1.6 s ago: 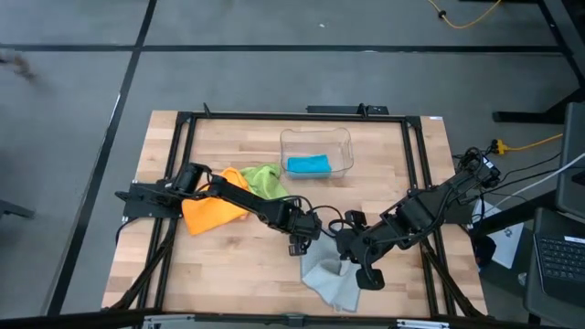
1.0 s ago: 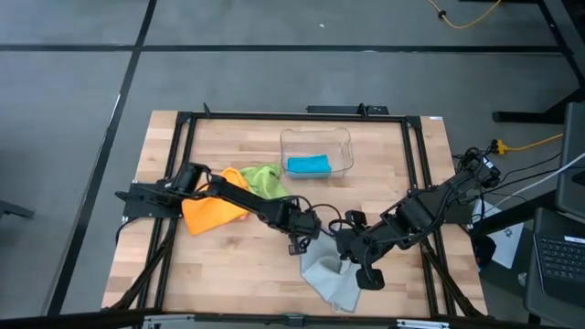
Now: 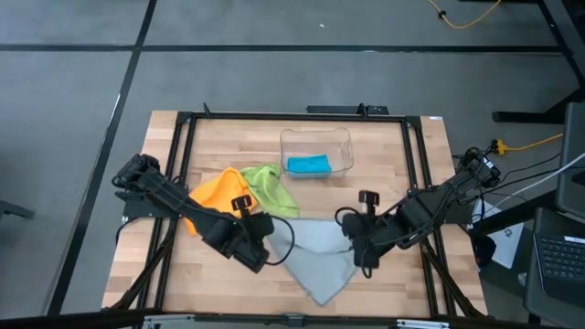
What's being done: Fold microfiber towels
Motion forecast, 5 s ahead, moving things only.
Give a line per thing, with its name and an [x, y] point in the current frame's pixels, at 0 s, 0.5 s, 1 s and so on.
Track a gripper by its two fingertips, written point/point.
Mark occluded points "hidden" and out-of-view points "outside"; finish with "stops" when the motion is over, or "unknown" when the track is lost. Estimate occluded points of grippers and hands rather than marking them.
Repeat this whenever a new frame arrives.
light grey microfiber towel: [315, 254] [314, 260] [313, 266] [310, 268] [299, 257] [292, 246] [292, 242] [293, 247] [293, 252] stops
robot's left gripper: [264, 223]/[264, 223] [266, 227]/[266, 227] [261, 236]/[261, 236] [242, 280]/[242, 280] [238, 253]/[238, 253] [246, 230]/[246, 230] [240, 211]/[240, 211] [233, 222]/[233, 222] [244, 244]/[244, 244] [249, 261]/[249, 261] [247, 267]/[248, 271]
robot's right gripper: [349, 228]/[349, 228] [345, 214]/[345, 214] [364, 222]/[364, 222] [373, 269]/[373, 269] [344, 237]/[344, 237] [330, 201]/[330, 201] [336, 175]/[336, 175] [340, 204]/[340, 204] [337, 223]/[337, 223] [343, 242]/[343, 242] [342, 259]/[342, 256]

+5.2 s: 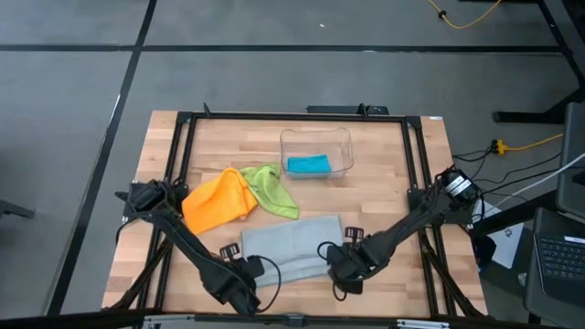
light grey microfiber towel: [293, 252] [293, 252] [293, 252] [293, 252] [294, 252] [299, 251] [306, 248] [306, 248] [306, 248] [309, 249] [324, 249]
robot's left gripper: [244, 271]/[247, 278] [242, 279]/[245, 287] [251, 265]/[253, 273] [256, 260]/[258, 268] [256, 261]/[258, 268] [260, 255]/[262, 262] [260, 255]/[262, 263] [261, 254]/[263, 261] [266, 248]/[269, 255] [275, 247]/[278, 254] [272, 253]/[275, 260]
robot's right gripper: [345, 265]/[345, 258] [351, 275]/[351, 267] [338, 257]/[339, 249] [318, 265]/[320, 257] [322, 255]/[323, 248] [329, 251]/[327, 244] [335, 240]/[334, 233] [309, 241]/[311, 235] [301, 245]/[304, 239] [308, 249]/[309, 243] [325, 251]/[323, 245]

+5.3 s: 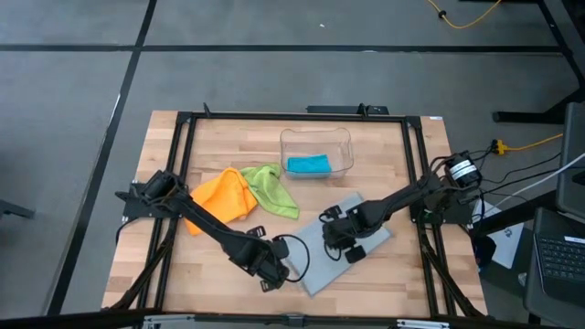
light grey microfiber towel: [335, 243] [338, 235] [340, 231] [340, 231] [340, 231] [340, 232] [341, 252] [341, 250] [339, 246] [335, 247] [330, 248]
robot's right gripper: [337, 243]/[334, 237] [335, 229]/[331, 224] [318, 244]/[318, 236] [325, 236]/[329, 230] [328, 228]/[332, 223] [337, 230]/[340, 224] [334, 258]/[332, 251] [342, 249]/[341, 245] [331, 263]/[329, 259] [329, 238]/[331, 234] [336, 219]/[339, 217]

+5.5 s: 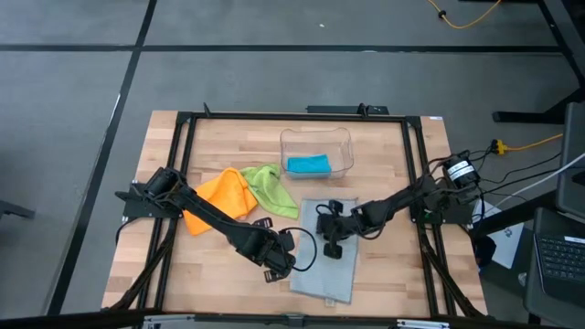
light grey microfiber towel: [324, 249] [324, 249] [326, 249] [332, 250] stops
robot's left gripper: [277, 246]/[278, 254] [277, 246]/[278, 254] [277, 246]/[278, 253] [277, 246]/[278, 253] [287, 253]/[288, 261] [327, 273]/[326, 282] [338, 294]/[336, 304] [330, 308]/[327, 323] [325, 304]/[323, 317] [315, 293]/[313, 306] [311, 289]/[306, 300]
robot's right gripper: [318, 234]/[319, 231] [313, 238]/[314, 234] [322, 265]/[323, 261] [342, 275]/[342, 271] [345, 285]/[345, 281] [370, 289]/[369, 285] [376, 297]/[374, 291] [373, 312]/[370, 297] [368, 311]/[366, 296] [365, 307]/[363, 293] [361, 304]/[359, 290]

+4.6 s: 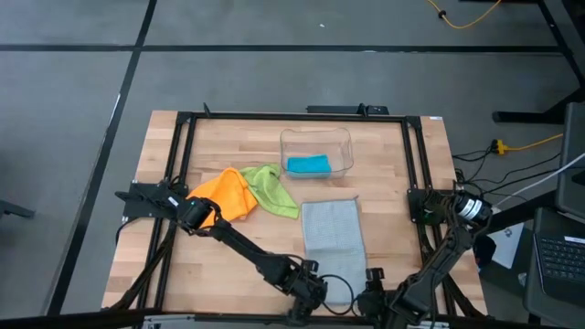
robot's left gripper: [314, 292]/[311, 305] [311, 289]/[306, 300] [307, 285]/[300, 296] [304, 287]/[301, 292] [303, 292]/[303, 292] [309, 293]/[309, 293] [315, 246]/[315, 246] [314, 228]/[314, 228] [315, 215]/[315, 222] [289, 209]/[289, 216] [303, 255]/[302, 263]
robot's right gripper: [366, 308]/[364, 294] [360, 303]/[358, 289] [354, 301]/[353, 287] [351, 295]/[351, 287] [347, 301]/[348, 300] [347, 303]/[347, 302] [357, 259]/[357, 259] [360, 239]/[360, 238] [364, 234]/[368, 229] [367, 231]/[370, 225] [357, 277]/[359, 269]

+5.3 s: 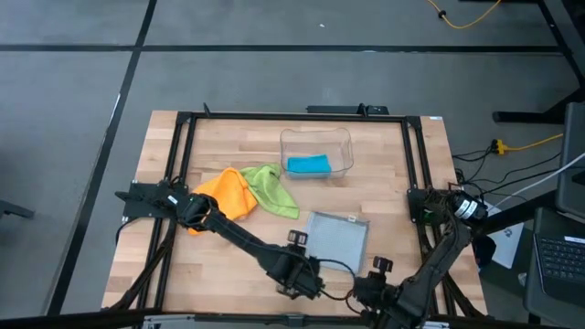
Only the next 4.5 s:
robot's left gripper: [299, 256]/[297, 264] [269, 244]/[265, 251] [292, 242]/[291, 248] [303, 254]/[302, 261] [307, 257]/[304, 268] [310, 255]/[308, 266] stops
robot's right gripper: [362, 289]/[364, 280] [360, 287]/[362, 279] [363, 290]/[365, 281] [362, 286]/[364, 278] [355, 281]/[358, 266] [353, 282]/[356, 264] [374, 269]/[382, 255] [359, 302]/[355, 283] [353, 291]/[350, 272] [349, 275]/[347, 258]

